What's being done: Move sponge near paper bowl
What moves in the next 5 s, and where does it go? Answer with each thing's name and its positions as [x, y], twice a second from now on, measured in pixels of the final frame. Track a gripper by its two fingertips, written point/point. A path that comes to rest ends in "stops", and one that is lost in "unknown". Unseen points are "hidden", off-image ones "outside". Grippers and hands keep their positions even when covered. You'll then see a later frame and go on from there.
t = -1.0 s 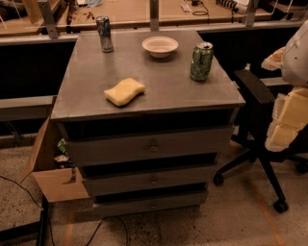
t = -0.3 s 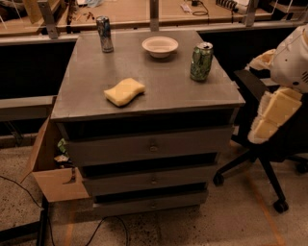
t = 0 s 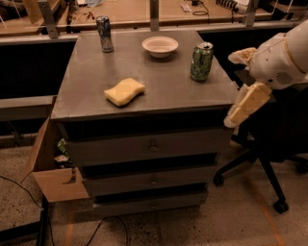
robot gripper: [230, 58]/[228, 124] [208, 58]/[201, 113] [194, 63]/[184, 112] [179, 63]/[165, 108] [159, 72]/[148, 102] [142, 80]/[136, 93] [139, 78]/[133, 92] [142, 72]/[131, 96] [149, 63]/[132, 101] [138, 69]/[122, 104] [134, 72]/[119, 103]

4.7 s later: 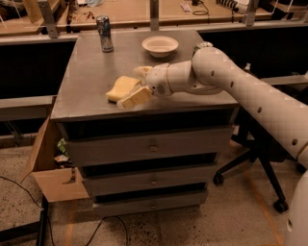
yellow sponge: [124, 90] [124, 90] [123, 90] [123, 89] [123, 86] [135, 74] [147, 61] [154, 60] [156, 60] [157, 61] [157, 64]
robot gripper: [134, 71]/[119, 105] [133, 73]/[119, 102] [132, 75]/[120, 101] [131, 76]/[121, 99] [131, 74]/[122, 95] [142, 63]/[131, 82] [153, 52]/[141, 70] [160, 51]/[147, 68] [163, 51]/[149, 67] [165, 50]/[147, 68] [168, 46]/[143, 70]

